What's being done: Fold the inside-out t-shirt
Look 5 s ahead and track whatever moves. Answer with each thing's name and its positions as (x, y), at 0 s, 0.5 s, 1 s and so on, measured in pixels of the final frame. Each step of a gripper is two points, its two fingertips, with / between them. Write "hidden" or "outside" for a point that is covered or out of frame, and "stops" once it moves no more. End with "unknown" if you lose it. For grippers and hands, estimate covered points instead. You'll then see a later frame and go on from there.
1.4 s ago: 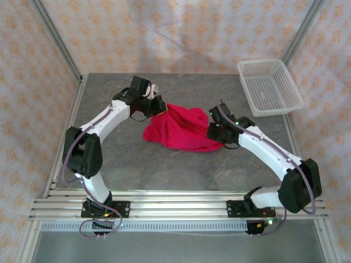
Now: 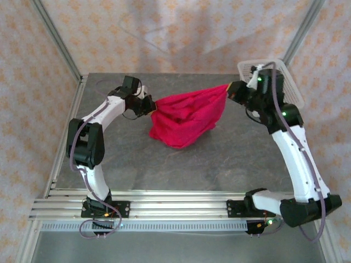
red t-shirt: (188, 116) (189, 120) (189, 125) (191, 126) (194, 124) (196, 123) (196, 124) (194, 120) (180, 101) (170, 105) (167, 128)
robot's left gripper: (155, 109)/(155, 109) (159, 114)/(163, 113) (184, 125)/(195, 128) (192, 128)/(193, 128) (198, 89)/(198, 89) (186, 93)/(196, 88) (154, 121)/(165, 119) (164, 123)/(164, 123) (117, 68)/(117, 68) (122, 117)/(122, 117) (158, 121)/(171, 126)
robot's right gripper: (228, 88)/(228, 88) (225, 111)/(225, 111) (223, 107)/(223, 107) (223, 107)/(223, 107) (229, 116)/(229, 116) (237, 120)/(242, 123) (211, 108)/(220, 111) (205, 106)/(205, 106) (234, 51)/(234, 51) (228, 113)/(228, 113) (225, 128)/(229, 131)

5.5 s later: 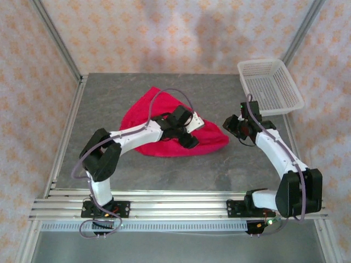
red t-shirt: (167, 129) (167, 129) (168, 124) (168, 124) (167, 124) (166, 123) (164, 122) (167, 122) stops
robot's left gripper: (188, 130)/(195, 141) (192, 135)/(192, 135) (196, 104)/(196, 104) (194, 110)/(194, 110) (194, 109)/(194, 109) (191, 109)/(191, 109) (179, 100)/(179, 100) (177, 105)/(178, 105) (181, 108)/(181, 108) (179, 104)/(179, 104) (175, 101)/(175, 101)
robot's right gripper: (226, 125)/(231, 129) (218, 128)/(221, 130) (198, 129)/(199, 130) (219, 129)/(220, 129) (201, 126)/(204, 128) (202, 128)/(202, 128) (209, 112)/(209, 112) (219, 143)/(219, 143) (199, 128)/(204, 131) (185, 120)/(185, 120) (215, 126)/(215, 126)

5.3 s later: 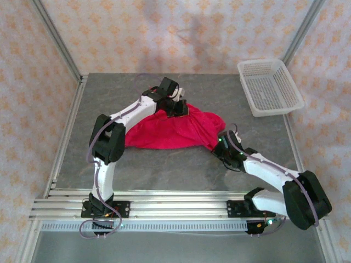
robot's left gripper: (187, 113)/(187, 113) (188, 113)/(188, 113) (188, 114)/(188, 114) (188, 113)/(188, 113) (190, 109)/(190, 109) (155, 115)/(161, 114) (121, 147)/(124, 147) (117, 151)/(122, 148) (117, 151)/(124, 148) (116, 147)/(123, 144) (118, 145)/(122, 143)
robot's right gripper: (217, 150)/(217, 150) (209, 141)/(212, 144) (203, 140)/(208, 145) (206, 138)/(206, 138) (210, 110)/(210, 110) (229, 123)/(229, 123) (231, 122)/(231, 122) (230, 122)/(230, 122) (228, 122)/(228, 122) (225, 121)/(225, 121) (223, 122)/(223, 122)

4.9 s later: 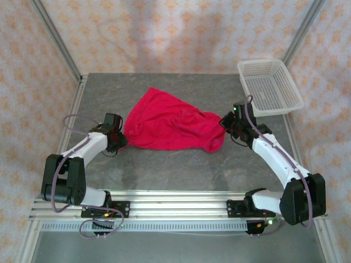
red t-shirt: (169, 124) (172, 110) (168, 97) (164, 104) (170, 113) (171, 113) (170, 117) (168, 124) stops
robot's left gripper: (117, 146)/(122, 143) (112, 133)/(112, 133) (74, 67)/(74, 66) (62, 53)/(62, 53) (84, 69)/(84, 69) (93, 76)/(93, 76) (77, 66)/(77, 66) (79, 64)/(79, 64) (113, 81)/(113, 81) (143, 105)/(151, 102) (193, 103)/(200, 105)
robot's right gripper: (223, 122)/(223, 122) (231, 111)/(231, 111) (257, 60)/(258, 60) (268, 51)/(268, 51) (255, 66)/(255, 66) (248, 76)/(248, 76) (271, 76)/(271, 76) (263, 74)/(263, 74) (228, 82)/(228, 82) (215, 113)/(215, 113) (226, 83)/(226, 83)

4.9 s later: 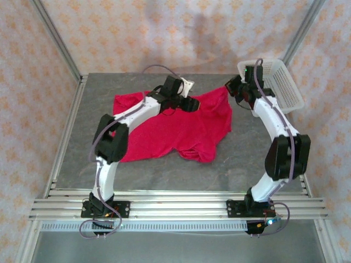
red t-shirt: (168, 125) (168, 126) (168, 127) (168, 127) (165, 128) (160, 140) (159, 144) (159, 145) (159, 145) (159, 145) (163, 142)
robot's left gripper: (192, 103)/(198, 105) (201, 97)/(208, 100) (199, 100)/(208, 102) (188, 111)/(199, 112) (155, 118)/(171, 114) (140, 139)/(155, 134) (151, 120)/(162, 118) (176, 122)/(185, 123) (192, 115)/(199, 117) (198, 119)/(198, 119) (203, 103)/(203, 103)
robot's right gripper: (226, 86)/(226, 86) (219, 88)/(223, 94) (223, 101)/(229, 107) (219, 108)/(226, 115) (204, 126)/(207, 129) (207, 147)/(210, 149) (214, 120)/(218, 123) (210, 117)/(210, 117) (213, 117)/(213, 117) (213, 121)/(213, 121) (219, 121)/(219, 121)

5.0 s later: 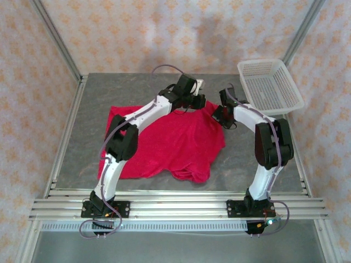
red t-shirt: (163, 142) (164, 142) (166, 137) (170, 128) (174, 120) (174, 118) (174, 118) (174, 117) (180, 123) (184, 129) (184, 128)
robot's left gripper: (204, 103)/(204, 103) (182, 104)/(189, 103) (125, 113)/(132, 110) (122, 141)/(130, 137) (129, 122)/(136, 118) (112, 134)/(120, 130) (115, 160)/(123, 155) (114, 148)/(114, 148) (99, 130)/(102, 127) (127, 156)/(132, 153) (133, 164)/(138, 161)
robot's right gripper: (218, 121)/(218, 121) (221, 115)/(221, 115) (222, 77)/(227, 82) (214, 121)/(222, 126) (215, 107)/(222, 112) (216, 118)/(225, 123) (213, 149)/(224, 155) (215, 141)/(215, 141) (236, 132)/(236, 132) (230, 135)/(230, 135) (229, 135)/(229, 135)

